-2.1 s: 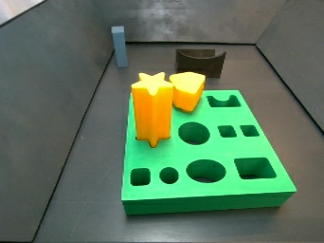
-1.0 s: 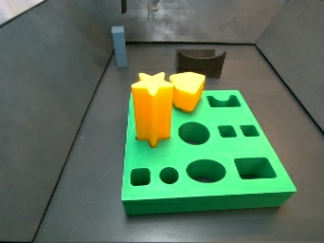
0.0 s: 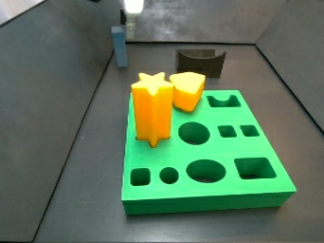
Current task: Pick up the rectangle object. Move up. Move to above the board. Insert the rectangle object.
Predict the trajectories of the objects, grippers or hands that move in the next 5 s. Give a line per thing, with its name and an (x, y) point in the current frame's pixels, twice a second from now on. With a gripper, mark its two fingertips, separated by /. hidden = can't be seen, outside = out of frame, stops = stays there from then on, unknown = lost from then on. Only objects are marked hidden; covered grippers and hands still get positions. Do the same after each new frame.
blue rectangular block: (119, 47) (119, 47) (120, 46) (121, 44) (122, 42) (121, 34) (119, 18) (116, 5) hidden hidden hidden
gripper: (132, 37)/(126, 25) (117, 41)/(118, 29) (118, 43)/(119, 35) (118, 41)/(119, 36) (118, 41)/(119, 35) (118, 31)/(119, 26) (116, 15)/(117, 10) outside outside outside outside

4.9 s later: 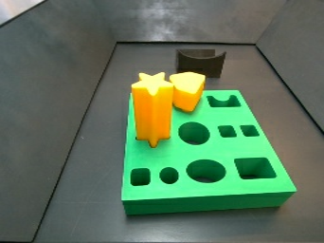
blue rectangular block: hidden hidden hidden (158, 0) (162, 0) (182, 4) (205, 9) (228, 14) (252, 34) (275, 54) (284, 85)
gripper: outside outside outside outside outside outside outside outside (280, 13)/(241, 16) (305, 41)/(265, 46) (313, 76)/(276, 82)

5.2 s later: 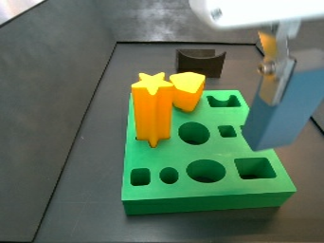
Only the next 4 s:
blue rectangular block: (286, 99) (287, 122) (281, 130) (279, 137) (278, 140) (279, 143) (279, 143) (278, 142) (274, 142)
gripper: (314, 91)/(279, 97) (312, 117)/(280, 122) (302, 124)/(272, 129) (299, 134)/(268, 139) (300, 137)/(269, 141) (298, 140)/(267, 143) (302, 140)/(271, 143) (298, 140)/(268, 143) (292, 137)/(263, 140)

